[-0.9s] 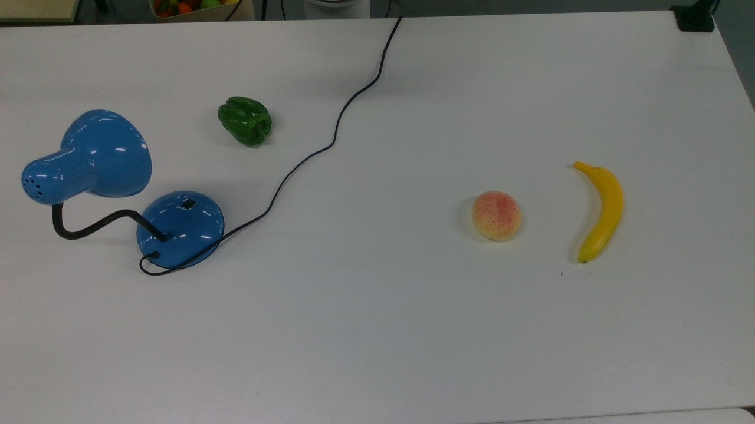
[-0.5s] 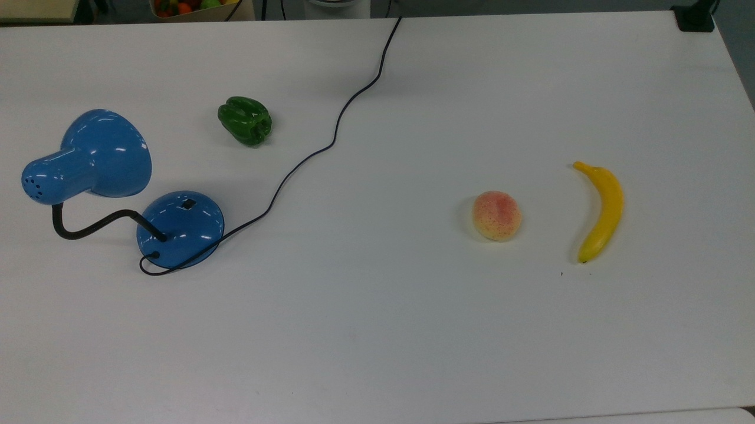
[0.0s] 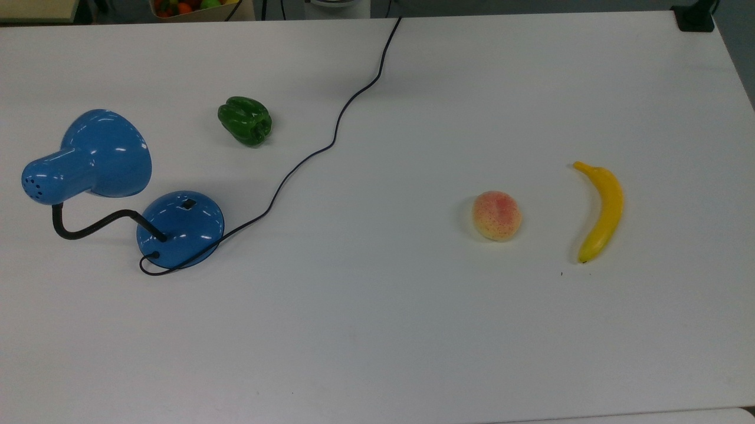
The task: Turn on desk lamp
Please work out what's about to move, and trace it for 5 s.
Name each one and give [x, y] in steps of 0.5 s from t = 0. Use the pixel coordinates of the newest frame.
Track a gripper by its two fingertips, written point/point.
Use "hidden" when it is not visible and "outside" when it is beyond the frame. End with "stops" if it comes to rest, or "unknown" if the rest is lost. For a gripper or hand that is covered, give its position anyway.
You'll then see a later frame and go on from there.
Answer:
gripper: outside outside [265, 8]/[282, 9] [273, 10]/[274, 10] [265, 53]/[266, 53] [235, 111]/[236, 111] [220, 150]/[221, 150] [198, 177]/[199, 177] [193, 193]/[194, 193] [191, 201]/[191, 201] [185, 201]/[185, 201]

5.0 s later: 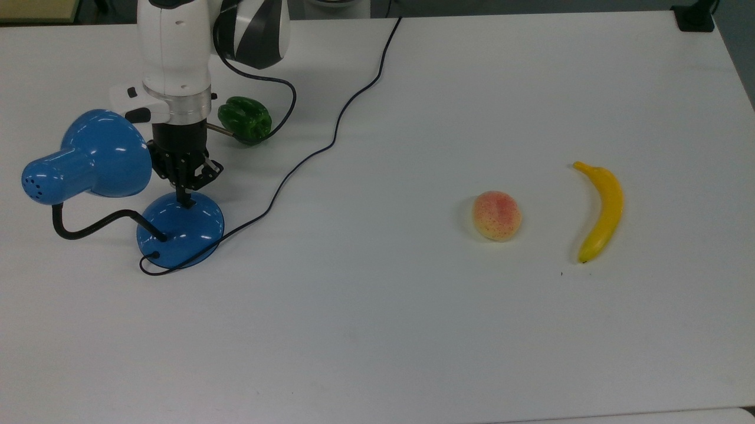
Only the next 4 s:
gripper: [185, 200]/[185, 201] [184, 204]/[184, 204] [183, 207]/[183, 207] [182, 209]/[182, 209] [182, 202]/[183, 202] [210, 157]/[211, 157] [283, 94]/[283, 94] [314, 19]/[314, 19] [284, 10]/[329, 9]

